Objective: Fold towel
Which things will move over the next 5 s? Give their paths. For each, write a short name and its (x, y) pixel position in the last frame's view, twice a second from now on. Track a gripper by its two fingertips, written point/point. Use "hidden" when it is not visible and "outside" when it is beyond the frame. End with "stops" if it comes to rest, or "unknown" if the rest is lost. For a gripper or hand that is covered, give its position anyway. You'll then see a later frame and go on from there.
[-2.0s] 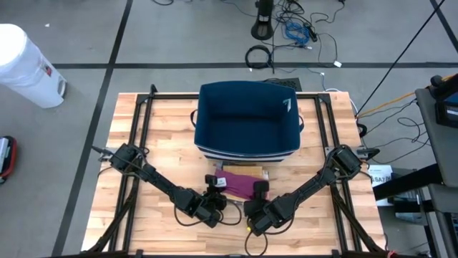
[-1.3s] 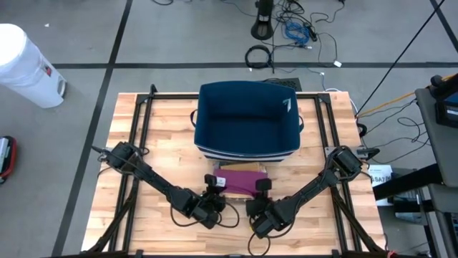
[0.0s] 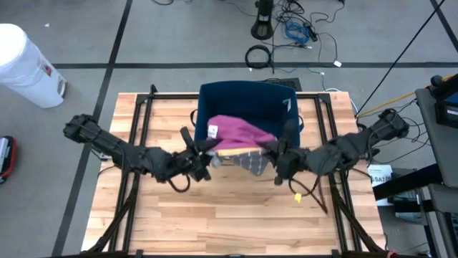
magenta towel: (240, 133) (243, 102) (243, 90) (241, 92) (239, 95) (240, 104) (241, 111) (243, 118) (240, 122) (235, 120) (233, 120)
tan towel: (239, 145) (241, 115) (241, 100) (241, 100) (241, 102) (242, 108) (244, 115) (244, 122) (241, 126) (239, 123) (238, 122)
grey checked towel: (243, 158) (246, 124) (245, 115) (244, 114) (243, 114) (243, 119) (244, 125) (244, 131) (238, 137) (235, 139) (234, 138)
robot's left gripper: (222, 144)/(223, 146) (224, 110)/(225, 112) (229, 95)/(229, 97) (226, 91)/(226, 94) (228, 101)/(228, 104) (229, 108)/(229, 110) (229, 114)/(229, 118) (232, 118)/(230, 126) (233, 122)/(230, 131) (234, 128)/(231, 137) (230, 117)/(228, 128)
robot's right gripper: (257, 149)/(257, 148) (259, 113)/(260, 111) (255, 106)/(255, 104) (254, 102)/(253, 100) (259, 108)/(258, 106) (261, 109)/(260, 107) (267, 121)/(265, 111) (266, 121)/(264, 110) (265, 121)/(263, 110) (262, 117)/(260, 106) (271, 110)/(269, 96)

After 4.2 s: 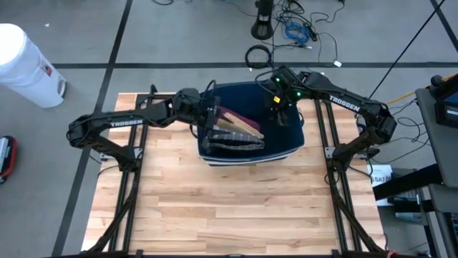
robot's left gripper: (233, 123)/(230, 133) (237, 127)/(234, 137) (218, 114)/(217, 126) (190, 116)/(189, 127) (176, 117)/(176, 127) (174, 131)/(174, 141) (176, 137)/(175, 147) (178, 146)/(176, 156) (177, 152)/(175, 162) (184, 162)/(181, 171) (185, 161)/(182, 170)
robot's right gripper: (265, 121)/(262, 110) (259, 113)/(256, 101) (287, 113)/(284, 97) (318, 130)/(315, 114) (319, 146)/(316, 131) (321, 156)/(316, 141) (316, 154)/(310, 140) (313, 165)/(305, 151) (312, 181)/(303, 169) (309, 187)/(299, 176) (304, 186)/(295, 174)

